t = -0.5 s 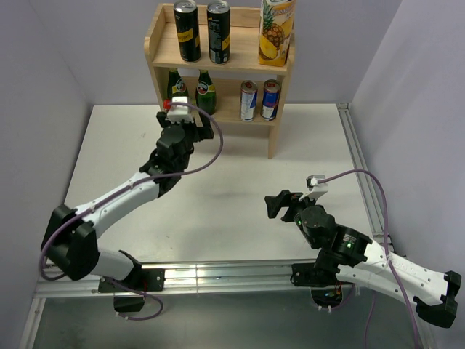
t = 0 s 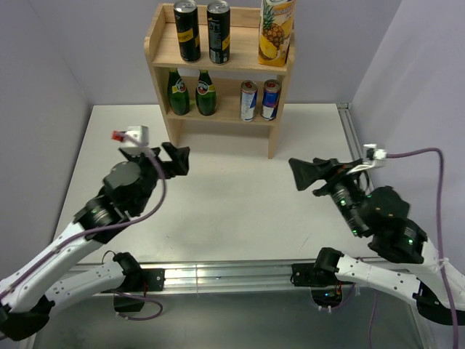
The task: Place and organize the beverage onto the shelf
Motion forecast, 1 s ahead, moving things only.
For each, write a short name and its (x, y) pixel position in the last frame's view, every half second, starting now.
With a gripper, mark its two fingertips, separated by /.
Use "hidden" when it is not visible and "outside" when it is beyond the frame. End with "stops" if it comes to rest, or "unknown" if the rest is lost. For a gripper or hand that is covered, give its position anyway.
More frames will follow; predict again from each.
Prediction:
robot's left gripper: (159, 148)/(187, 147) (115, 146)/(143, 141) (119, 148)/(148, 143)
robot's right gripper: (291, 158)/(314, 158) (333, 151)/(354, 151) (334, 153)/(356, 153)

